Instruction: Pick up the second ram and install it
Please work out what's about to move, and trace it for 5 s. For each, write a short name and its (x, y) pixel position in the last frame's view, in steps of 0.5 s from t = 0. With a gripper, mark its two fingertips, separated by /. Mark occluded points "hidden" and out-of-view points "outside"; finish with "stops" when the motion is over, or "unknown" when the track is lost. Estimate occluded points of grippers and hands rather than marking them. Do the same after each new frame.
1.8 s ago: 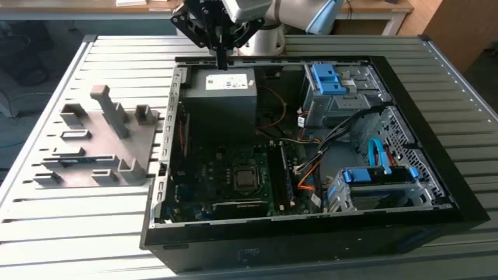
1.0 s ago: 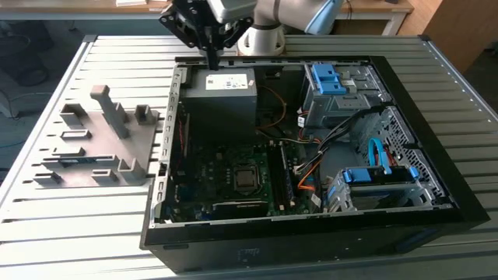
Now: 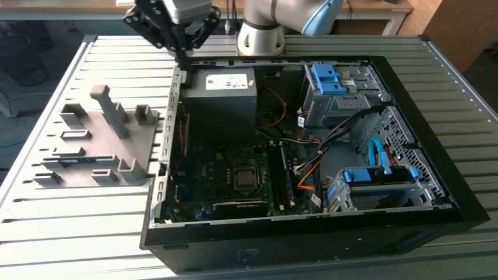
gripper: (186, 67)/(186, 67) (171, 68)/(171, 68) (158, 68)/(157, 68) (142, 69)/(141, 69) (126, 69)/(126, 69) (112, 69)/(112, 69) (102, 70)/(102, 70) (92, 70)/(92, 70) (84, 71)/(83, 71) (75, 71)/(75, 71) (65, 73)/(65, 72)

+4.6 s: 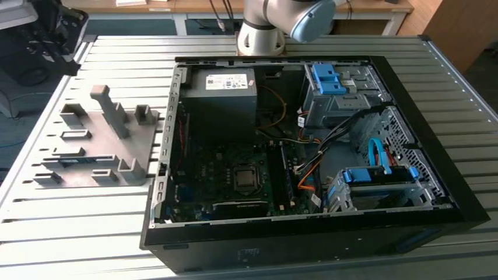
gripper: (73, 72)/(73, 72) (63, 73)/(63, 73) (56, 75)/(56, 75) (56, 75)/(55, 75) (55, 76)/(55, 76) (54, 77)/(54, 77) (55, 80)/(55, 80) (55, 82)/(55, 82) (55, 84)/(55, 84) stops

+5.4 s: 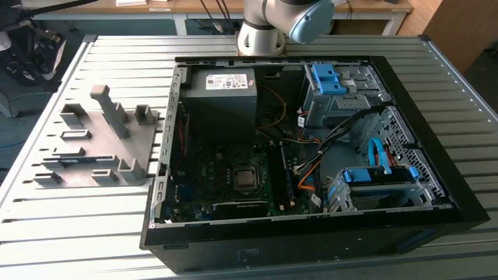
gripper: (55, 88)/(55, 88) (54, 90)/(54, 90) (54, 91)/(54, 91) (54, 92)/(54, 92) (54, 94)/(53, 94) (54, 95)/(53, 95) (54, 96)/(53, 96) (54, 97)/(54, 97) (54, 99)/(54, 99) (57, 104)/(57, 104) (59, 108)/(59, 108)

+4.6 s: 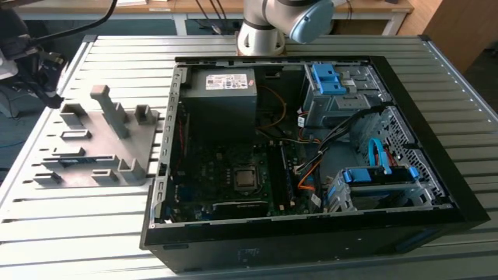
gripper: (57, 104)/(57, 104) (59, 109)/(59, 109) (58, 112)/(58, 112) (57, 114)/(57, 114) (58, 118)/(58, 118) (60, 120)/(59, 120) (61, 122)/(60, 122) (61, 123)/(61, 123) (62, 124)/(62, 124) stops

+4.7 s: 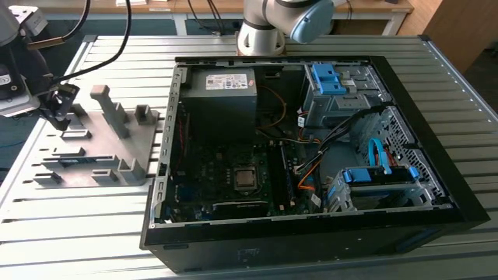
gripper: (64, 126)/(64, 126) (65, 128)/(65, 128) (66, 130)/(66, 130) (67, 131)/(67, 131) (68, 132)/(68, 132) (68, 133)/(68, 133) (69, 134)/(69, 134) (70, 136)/(70, 136) (72, 138)/(72, 138) stops

